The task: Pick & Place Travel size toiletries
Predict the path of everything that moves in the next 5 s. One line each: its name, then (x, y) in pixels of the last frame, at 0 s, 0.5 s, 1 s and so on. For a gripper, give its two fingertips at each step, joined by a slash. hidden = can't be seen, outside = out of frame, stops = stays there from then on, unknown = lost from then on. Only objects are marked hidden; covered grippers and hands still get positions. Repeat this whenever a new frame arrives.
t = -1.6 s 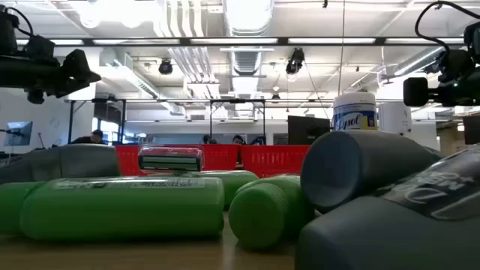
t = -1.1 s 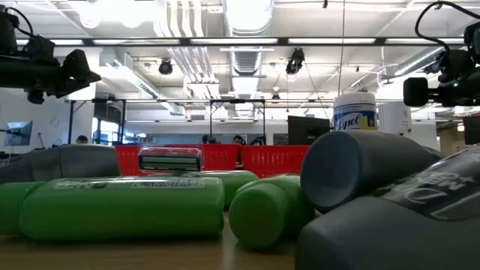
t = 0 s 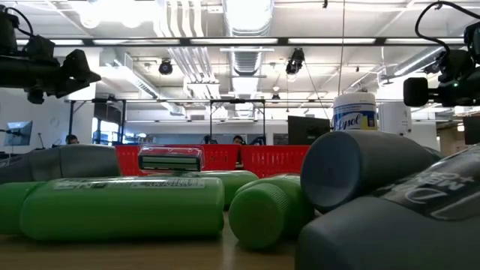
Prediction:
robot's right gripper: (406, 101)/(435, 101) (406, 101)/(435, 101) (406, 101)/(435, 101) (395, 91)/(412, 113) (396, 3)/(378, 42) (366, 2)/(360, 46) (366, 29)/(381, 83) (344, 8)/(361, 69) (357, 41)/(376, 111) (403, 111)/(369, 135) (411, 175)/(383, 179)

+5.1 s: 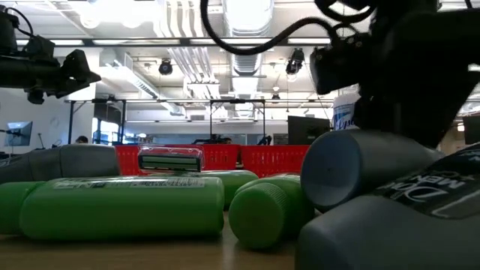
gray toiletry bottle: hidden hidden (390, 112) (349, 110) hidden hidden hidden hidden hidden hidden hidden
robot's left gripper: (89, 85)/(99, 81) (89, 86)/(99, 81) (89, 86)/(99, 81) (89, 86)/(99, 81) (89, 86)/(99, 81) (89, 86)/(99, 81) (91, 91)/(97, 78) (101, 98)/(106, 84) (101, 106)/(107, 92) stops
robot's right gripper: (404, 179)/(382, 183) (404, 197)/(398, 195) (358, 98)/(380, 104) (320, 139)/(344, 149) (304, 112)/(334, 127) (322, 87)/(333, 109) (337, 94)/(343, 112) (371, 84)/(355, 110) (422, 121)/(369, 149) outside/(409, 131) (470, 62)/(366, 112)

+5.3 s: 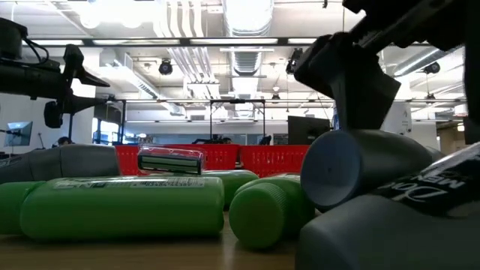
gray toiletry bottle: (370, 170) (367, 172) (369, 87) (345, 114) (325, 135) hidden hidden hidden hidden hidden hidden
gray Dove Men bottle: (407, 221) (409, 227) (409, 224) (409, 224) (409, 224) (409, 224) (409, 224) (409, 224) (411, 222) (413, 216) (376, 96)
green bottle with barcode: (105, 208) (105, 208) (95, 208) stops
green bottle with ribbed cap: (273, 211) (268, 208) (260, 202) stops
robot's right gripper: (478, 131)/(354, 161) (454, 213)/(362, 207) (371, 88)/(348, 107) (319, 118)/(339, 124) (300, 138)/(325, 146) (299, 125)/(330, 135) outside/(384, 62) outside/(434, 99) outside/(450, 196) outside (405, 75)/(402, 89)

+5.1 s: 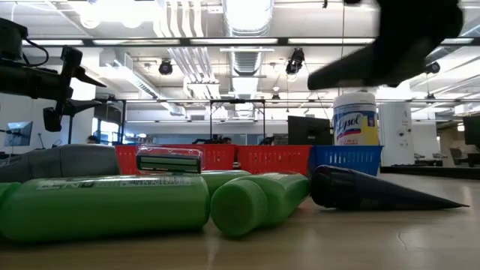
gray Dove Men bottle: (367, 67) (345, 126) (337, 148) stops
robot's left gripper: (98, 105)/(104, 90) (98, 105)/(104, 90) (96, 105)/(102, 91) (107, 84)/(112, 71) (128, 87)/(131, 69) (71, 74)/(69, 45) outside outside (48, 111)/(8, 87) (69, 146)/(21, 128) (48, 211)/outside
robot's right gripper: (375, 83)/(388, 90) (326, 135)/(347, 144) (324, 129)/(351, 139) (323, 112)/(351, 120) (322, 112)/(347, 119) (321, 107)/(341, 114) (313, 99)/(336, 113) (317, 96)/(338, 111) (330, 101)/(349, 114) stops

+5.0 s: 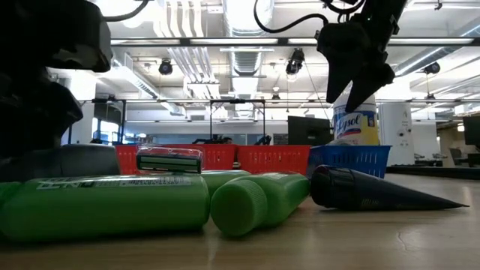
gray toiletry bottle: (56, 167) (76, 138) (146, 109) (216, 80) (246, 68) (248, 67) (250, 66) (284, 82) (325, 101) (362, 120) (377, 135)
robot's left gripper: (48, 211)/outside (99, 155)/(82, 152) (207, 81)/(210, 76) (239, 80)/(244, 76) (257, 70)/(262, 64) (254, 74)/(259, 70) (254, 74)/(258, 69) (246, 82)/(252, 78) (226, 98)/(232, 96) (193, 116)/(191, 116) (157, 118)/(147, 112)
robot's right gripper: (329, 104)/(348, 113) (327, 92)/(345, 113) (276, 43)/(299, 85) (264, 32)/(288, 76) (257, 35)/(282, 78) (241, 40)/(268, 81) (247, 53)/(266, 79) (276, 80)/(293, 94) (335, 89)/(352, 91) (346, 112)/(366, 114) (340, 119)/(372, 121)

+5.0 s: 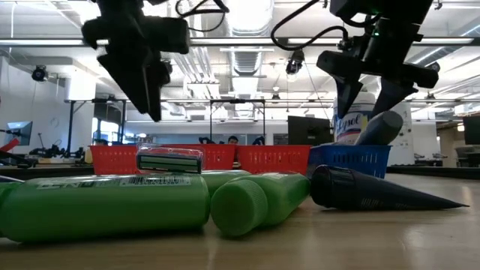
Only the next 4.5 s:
gray toiletry bottle: (377, 135) (377, 135) (369, 139) (358, 141) (355, 143) stops
dark navy tube: (11, 190) (11, 190) (11, 190) (11, 190) (16, 186) (28, 176) (45, 158) (66, 130) (88, 120) (112, 136)
robot's left gripper: (157, 118)/(147, 112) (125, 115)/(116, 103) (102, 126)/(97, 113) (106, 125)/(102, 113) (72, 127)/(67, 108) (10, 165)/(12, 153) outside outside (131, 87)/(138, 82) (132, 139)/(139, 134)
robot's right gripper: (340, 119)/(372, 121) (361, 125)/(388, 127) (375, 130)/(388, 131) (355, 140)/(362, 140) (330, 106)/(343, 110) (323, 98)/(351, 108) (331, 94)/(361, 106) (330, 89)/(361, 103) (320, 78)/(354, 94) (317, 77)/(352, 94)

